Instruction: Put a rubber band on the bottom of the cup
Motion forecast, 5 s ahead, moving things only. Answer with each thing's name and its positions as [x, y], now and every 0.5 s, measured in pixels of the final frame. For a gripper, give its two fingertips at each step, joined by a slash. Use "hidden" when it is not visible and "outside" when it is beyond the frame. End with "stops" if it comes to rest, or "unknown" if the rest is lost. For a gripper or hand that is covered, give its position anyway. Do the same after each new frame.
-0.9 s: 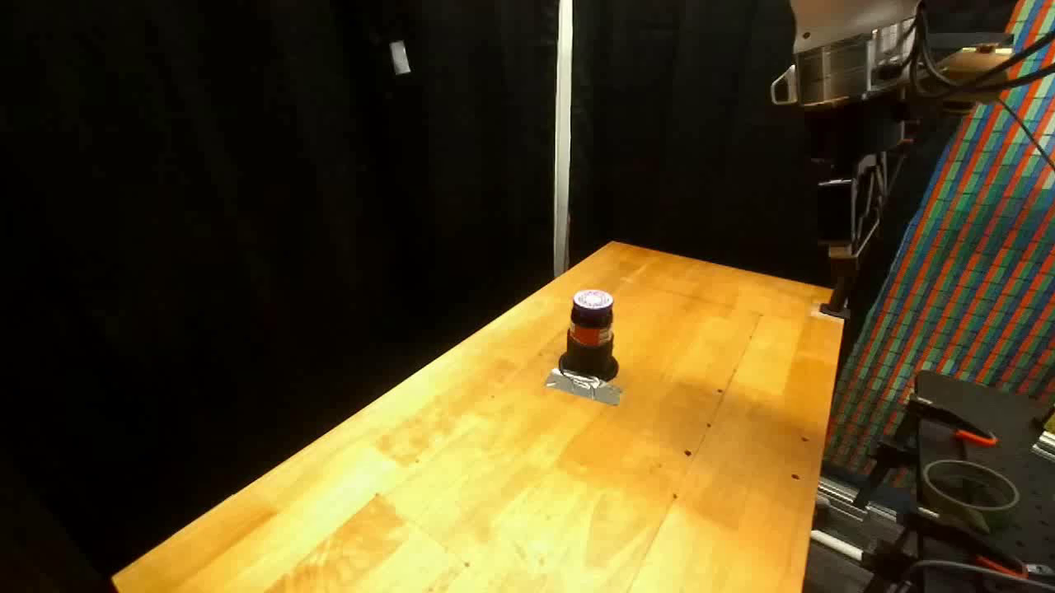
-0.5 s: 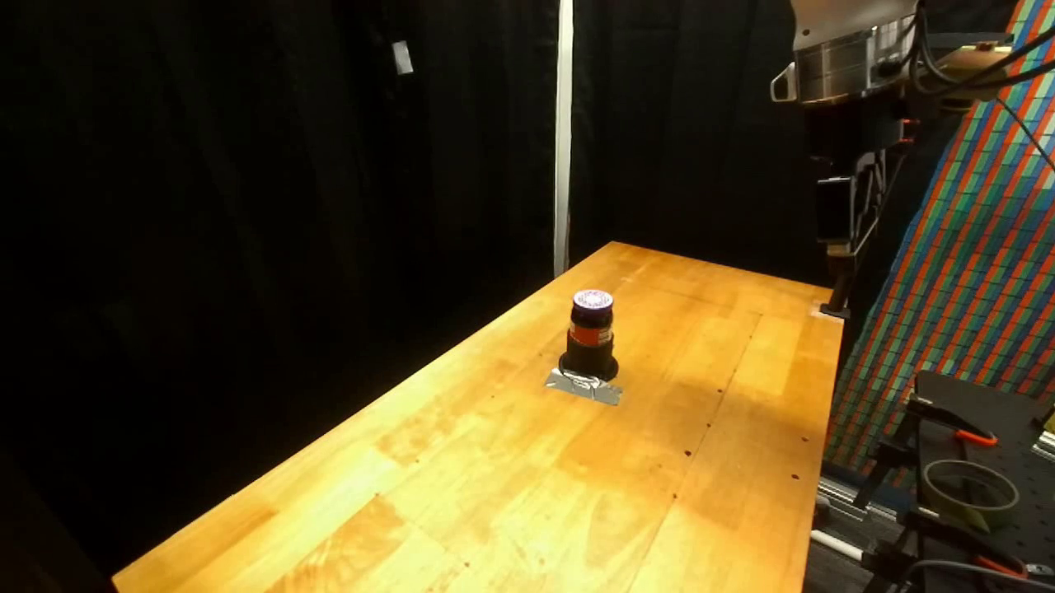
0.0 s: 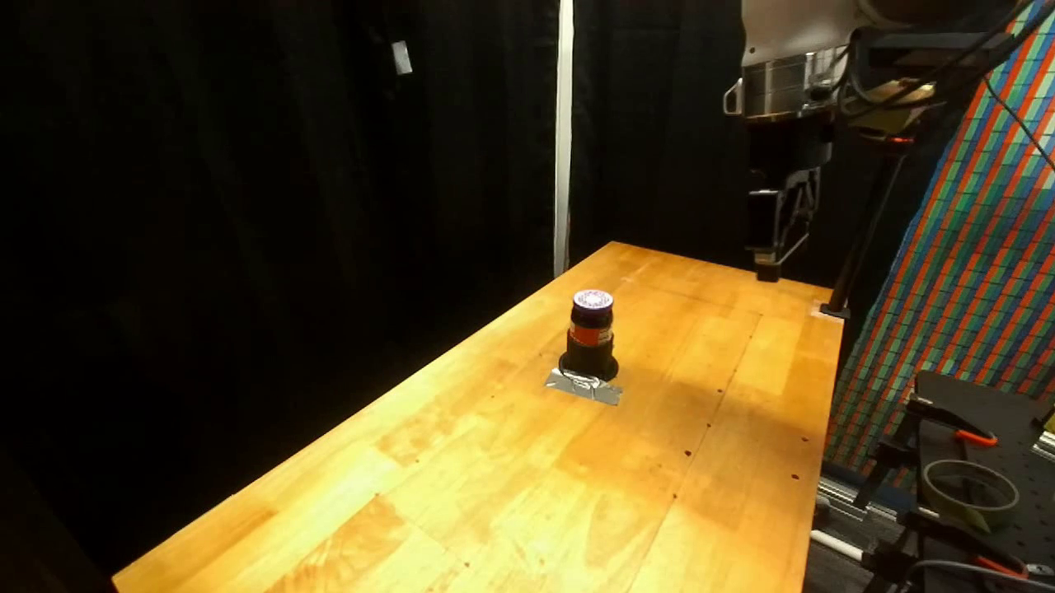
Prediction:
thin rubber band: [773, 260] [656, 266] [607, 281] [578, 290] [579, 295] [585, 298] [589, 303] [595, 309] [601, 315] [607, 321] [612, 323]
gripper: [794, 251]/[769, 278] [674, 269]/[641, 289] [621, 285]/[588, 307] [596, 288]/[565, 312] [597, 292]/[568, 316] [604, 296]/[581, 321] [606, 303]/[587, 328] [615, 309]/[597, 335] [621, 311]/[602, 338] [639, 325]/[620, 352] [647, 339]/[634, 355]

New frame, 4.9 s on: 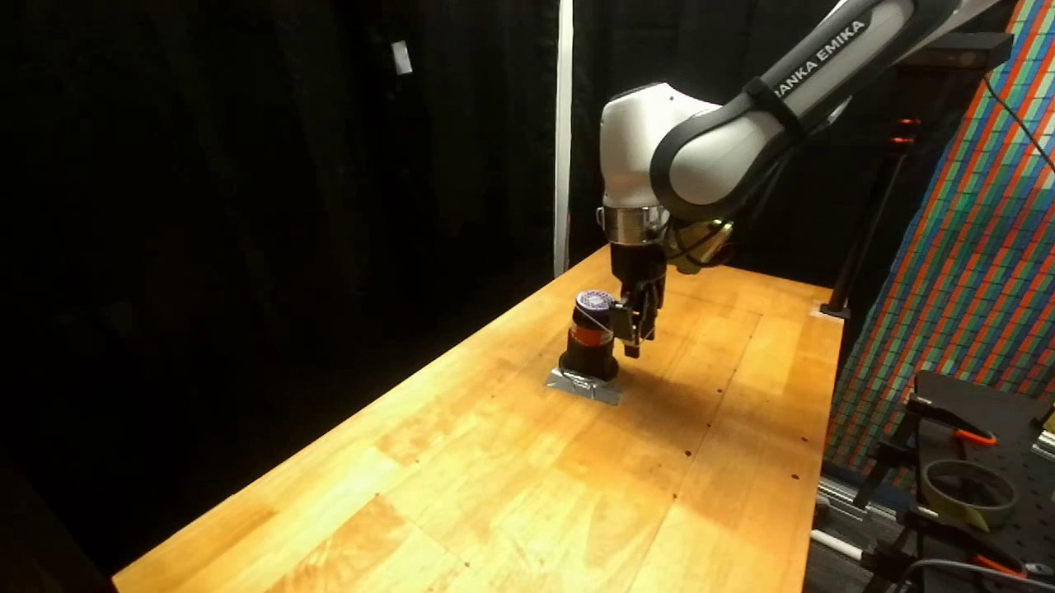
thin rubber band: [612, 323] [615, 324] [613, 323] [611, 317] [602, 310] [602, 314] [603, 318] [602, 320] [596, 315] stops
gripper: [647, 338]/[633, 356] [651, 348]/[646, 353] [650, 348]/[644, 354] [642, 333]/[638, 339] [625, 312]/[620, 317] [628, 349]/[623, 354] [634, 353]/[628, 359] [623, 330]/[617, 336] [624, 317]/[617, 323] [628, 322]/[619, 331] [672, 288]/[652, 311]

